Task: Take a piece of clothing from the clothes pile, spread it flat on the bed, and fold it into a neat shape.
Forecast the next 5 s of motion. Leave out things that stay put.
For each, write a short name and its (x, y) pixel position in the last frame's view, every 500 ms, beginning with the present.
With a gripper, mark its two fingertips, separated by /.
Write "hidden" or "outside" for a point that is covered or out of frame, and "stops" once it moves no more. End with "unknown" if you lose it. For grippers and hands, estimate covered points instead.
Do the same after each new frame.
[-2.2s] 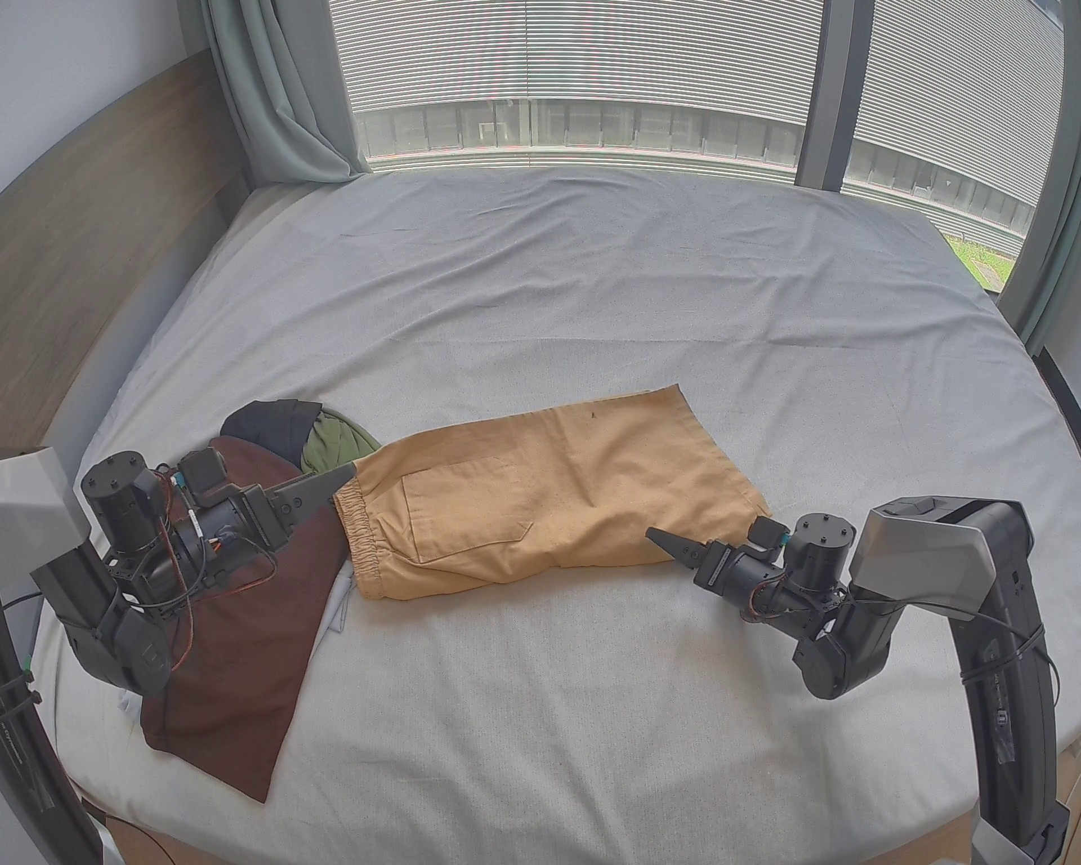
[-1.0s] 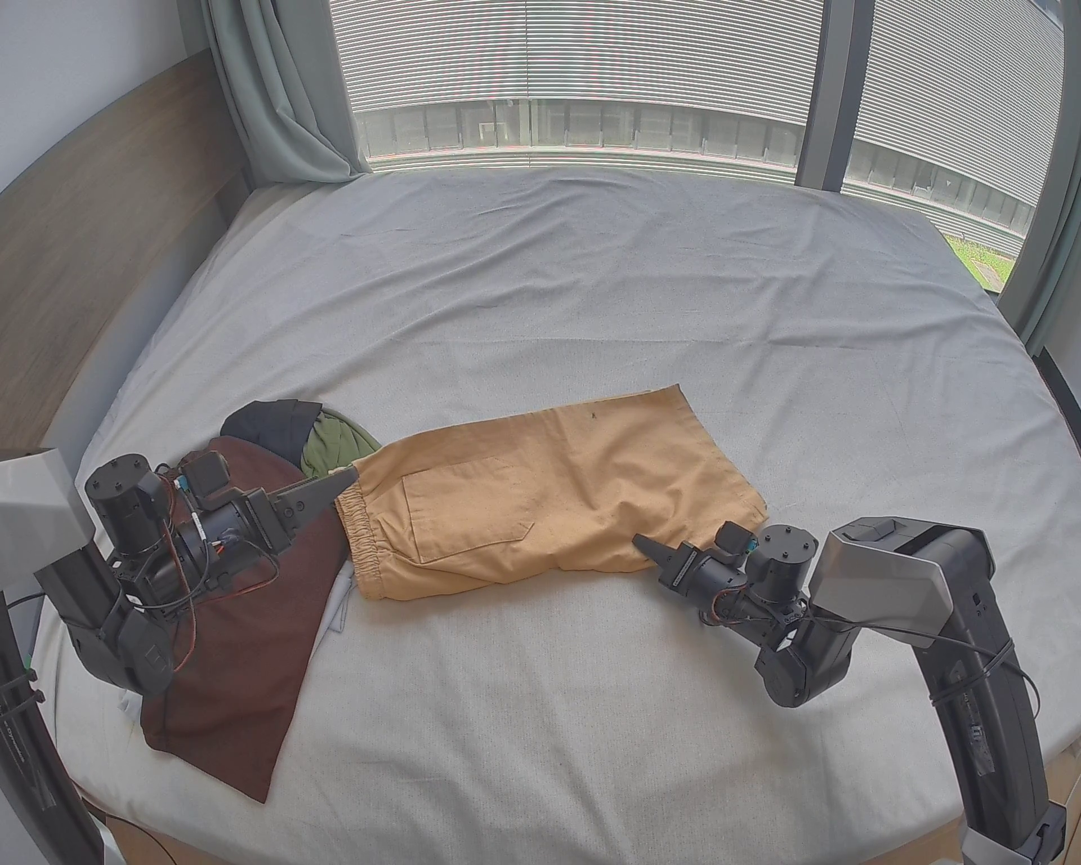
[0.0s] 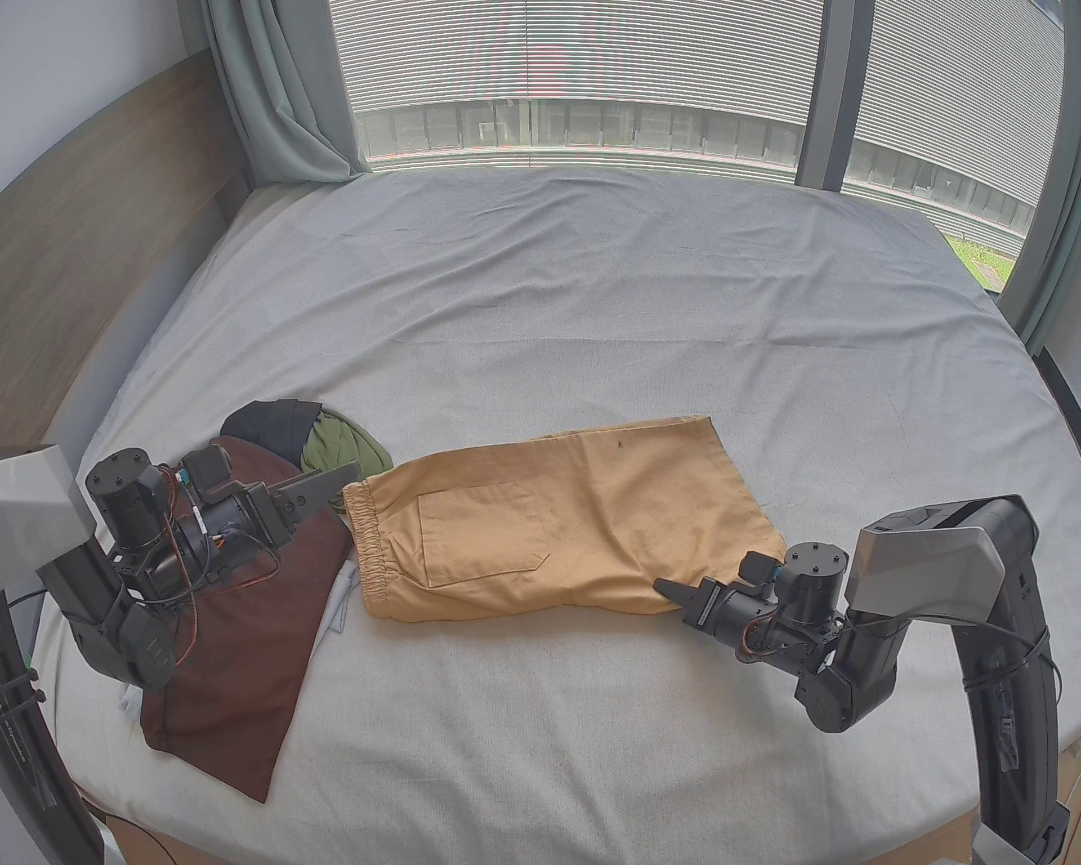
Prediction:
tan shorts: (569, 524) (589, 564) (597, 578) stops
robot's left gripper: (322, 475)/(356, 470) (322, 476)/(356, 471) (324, 478)/(358, 473) (325, 476)/(359, 470) (323, 468)/(357, 463) (323, 465)/(357, 460) (323, 468)/(357, 463) (323, 472)/(357, 467) (328, 492)/(360, 489) (331, 505)/(362, 502) (346, 538)/(378, 533)
robot's right gripper: (658, 580)/(660, 581) (682, 629)/(685, 630) (689, 656)/(692, 657) (664, 657)/(713, 665) (657, 699)/(706, 702) (673, 657)/(716, 661) (692, 642)/(734, 652) (694, 635)/(736, 644) (700, 605)/(738, 596) (712, 595)/(748, 584) (712, 595)/(749, 584)

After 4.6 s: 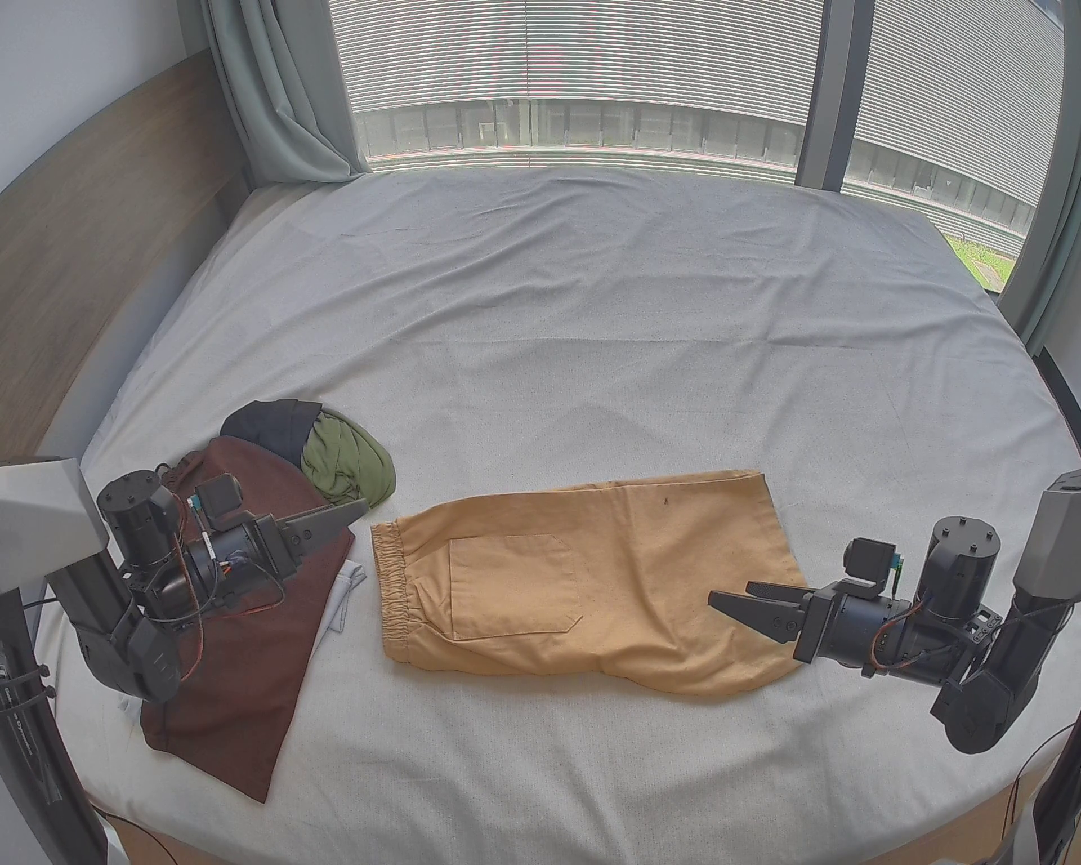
tan shorts: (598, 583) (598, 583) (598, 583) (598, 583) (598, 583) (598, 583) (598, 583) (598, 583) (593, 583) (571, 584) (551, 586)
robot's left gripper: (333, 511)/(365, 508) (349, 546)/(381, 540) (367, 582)/(400, 575) (390, 605)/(424, 599) (404, 597)/(437, 588) (411, 599)/(448, 589) (424, 591)/(429, 590) (424, 591)/(429, 589) (416, 581)/(421, 579) (383, 562)/(387, 560) (368, 560)/(371, 559)

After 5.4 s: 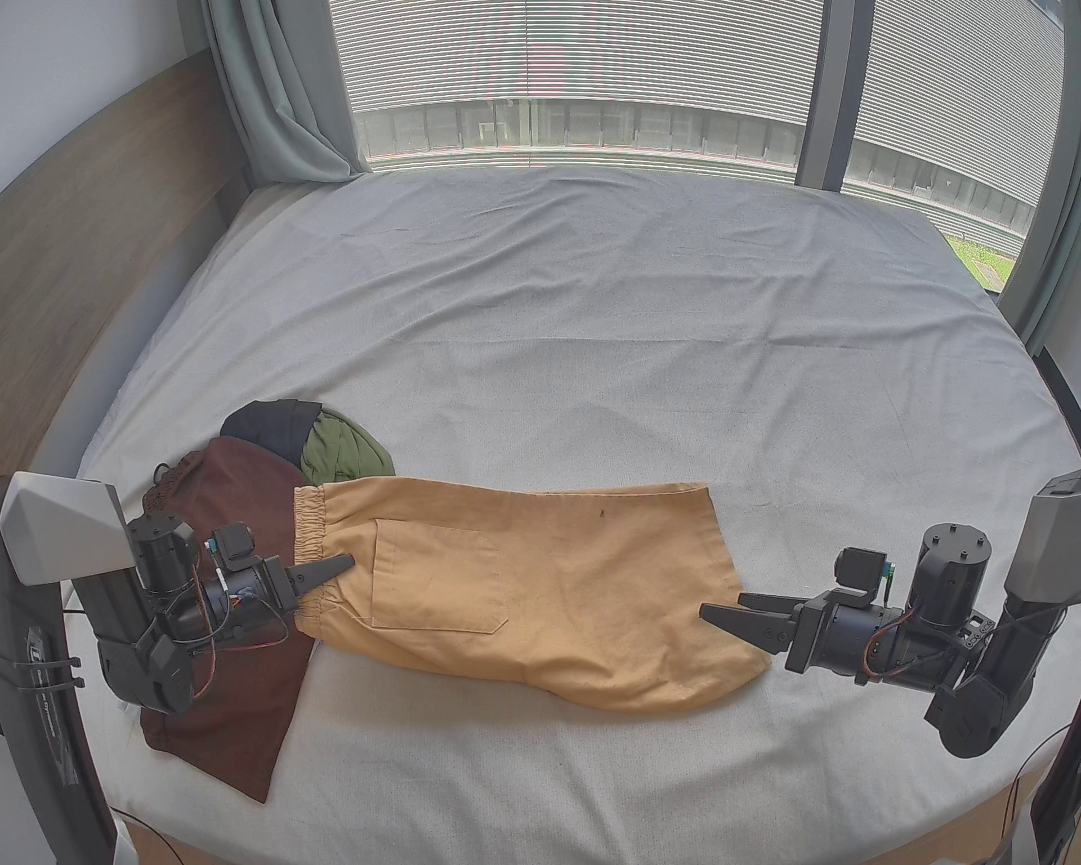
tan shorts: (535, 588) (519, 593) (529, 591) (543, 590) (557, 590) (571, 590) (586, 590) (599, 590) (609, 594) (616, 601) (621, 603)
robot's left gripper: (348, 563)/(351, 561) (330, 568)/(333, 567) (351, 559)/(354, 559) (379, 553)/(382, 553) (408, 547)/(412, 547) (448, 538)/(452, 538) (488, 537)/(493, 536) (548, 540)/(552, 538) (592, 556)/(597, 554) (611, 587)/(616, 585) (604, 585)/(637, 574)

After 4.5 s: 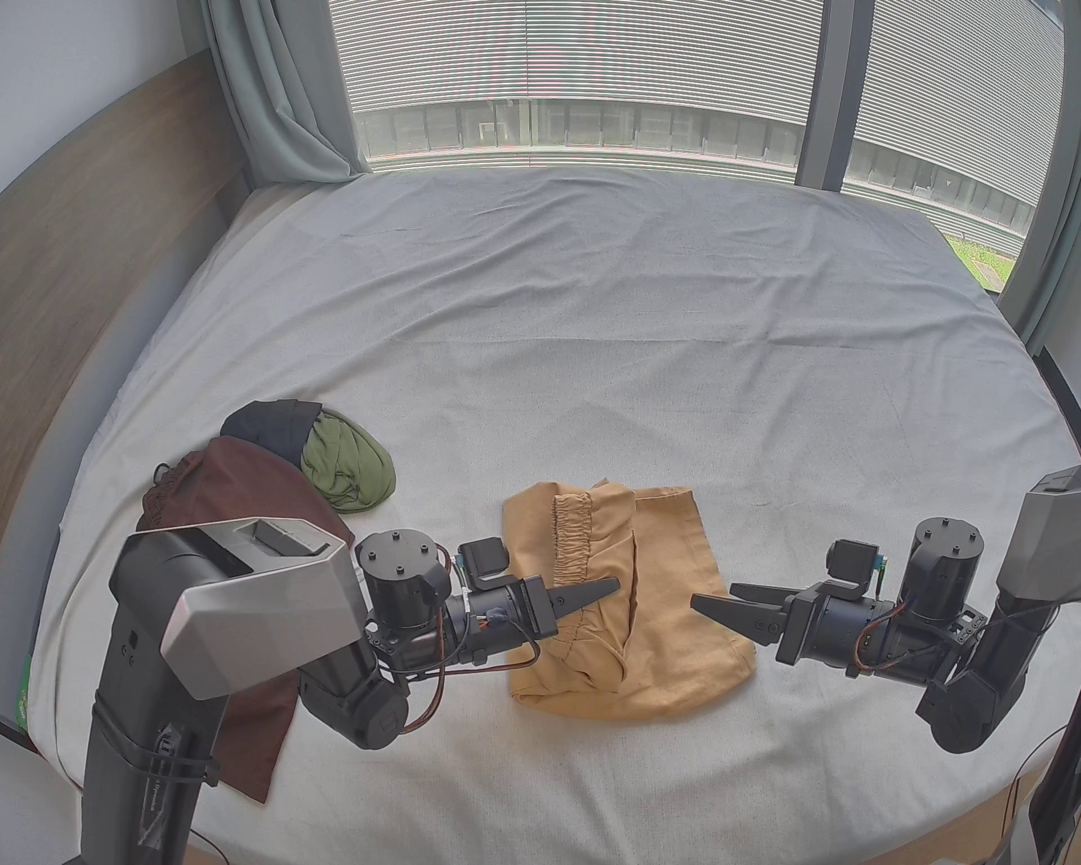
robot's left gripper: (611, 587)/(616, 585) (604, 585)/(637, 574) (591, 577)/(631, 563) (527, 557)/(568, 541) (485, 547)/(527, 538) (479, 547)/(521, 540) stops
robot's right gripper: (695, 597)/(733, 585) (695, 596)/(733, 585) (687, 608)/(727, 596) (663, 628)/(705, 618) (663, 656)/(709, 648) (665, 682)/(713, 671) (685, 652)/(731, 640) (715, 635)/(761, 625) (714, 652)/(761, 644) (705, 661)/(751, 654) (680, 659)/(726, 657)

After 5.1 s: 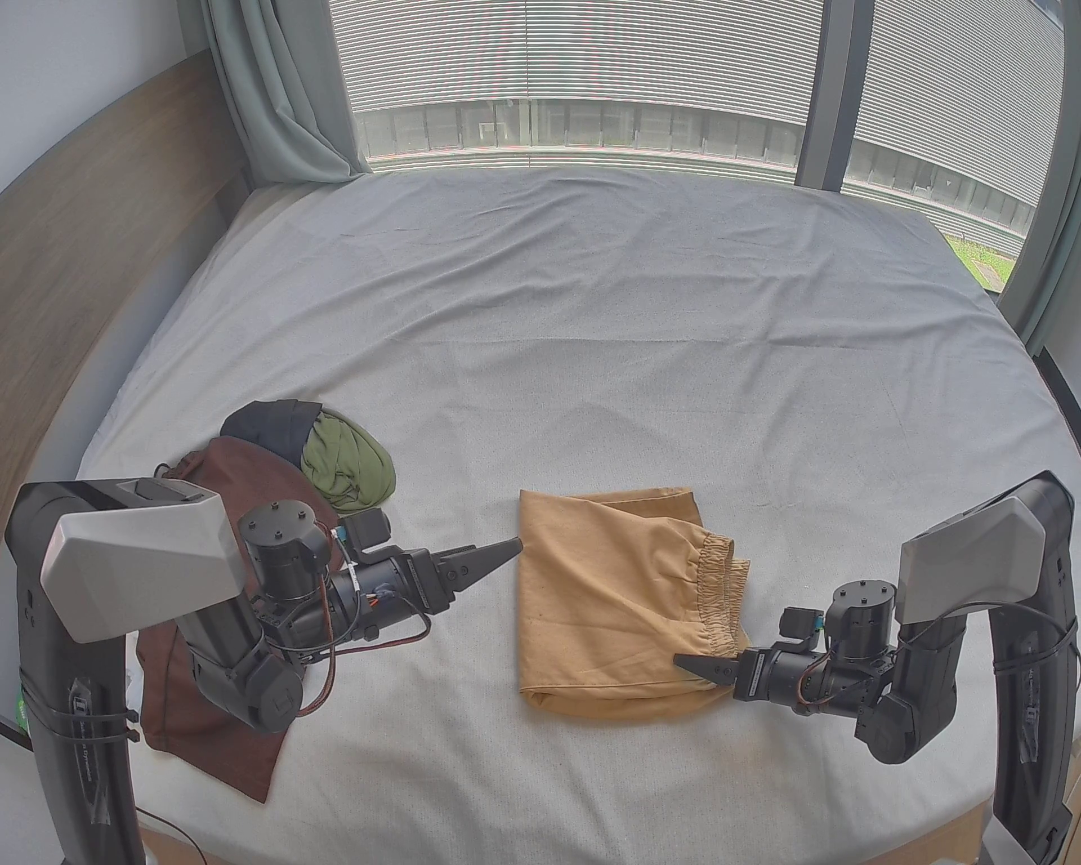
tan shorts: (628, 605) (625, 605) (625, 605) (621, 603) (616, 598) (612, 589) (608, 571) (608, 552) (605, 517) (601, 492) (590, 478)
robot's left gripper: (475, 551)/(519, 547) (475, 550)/(519, 547) (475, 549)/(519, 546) (471, 547)/(515, 543) (459, 531)/(508, 545) (433, 515)/(489, 558) (427, 501)/(482, 544) (427, 497)/(482, 538) (424, 491)/(480, 530) (423, 491)/(479, 530) (415, 489)/(470, 526)
robot's right gripper: (677, 656)/(722, 656) (665, 646)/(711, 648) (683, 651)/(691, 651) (675, 640)/(682, 641) (670, 626)/(677, 626) (661, 597)/(669, 597) (658, 563)/(665, 564) (661, 523)/(667, 526) (658, 477)/(663, 480) (657, 442)/(661, 446) (636, 381)/(639, 385)

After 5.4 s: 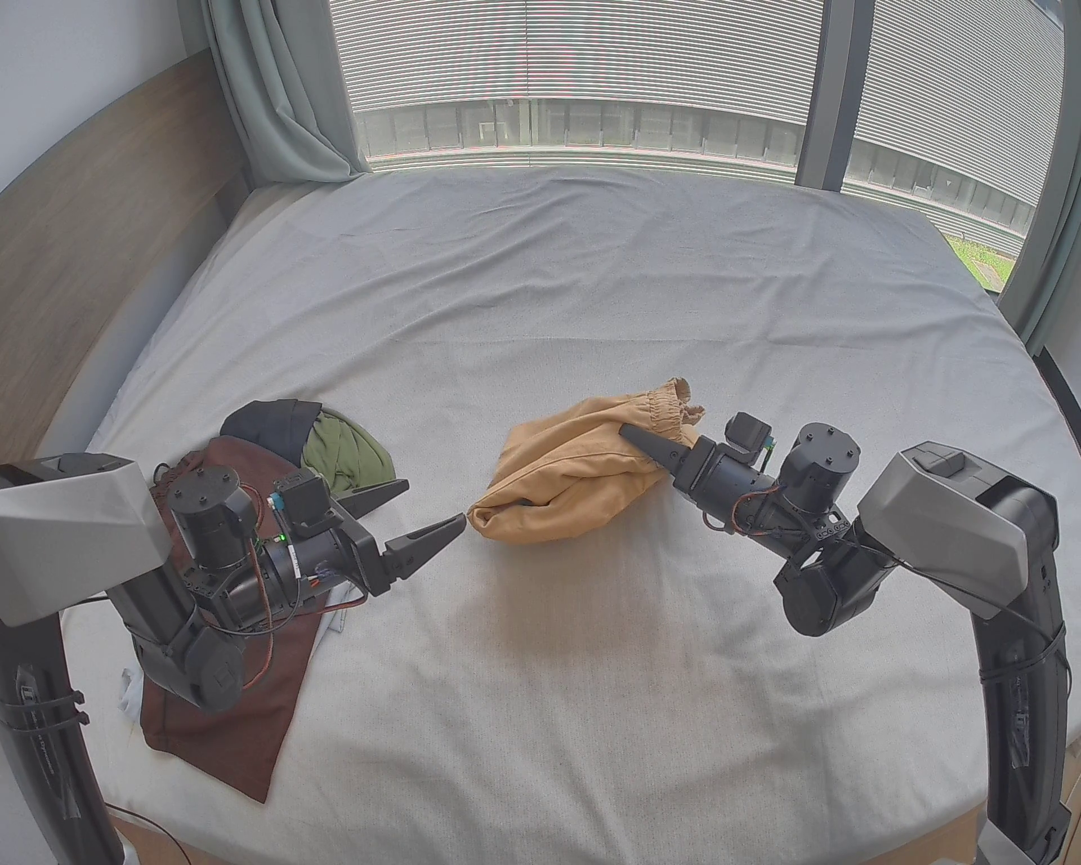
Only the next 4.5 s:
tan shorts: (581, 466) (581, 447) (581, 391) (588, 400) (591, 434) (593, 457) (593, 465) (596, 473) stops
robot's right gripper: (625, 427)/(628, 430) (627, 409)/(630, 413) (626, 338)/(628, 343) (628, 350)/(630, 354) (640, 424)/(642, 429) (643, 465)/(646, 468) (645, 478)/(648, 481) (639, 502)/(662, 518) (639, 576)/(671, 582) (642, 483)/(663, 491)

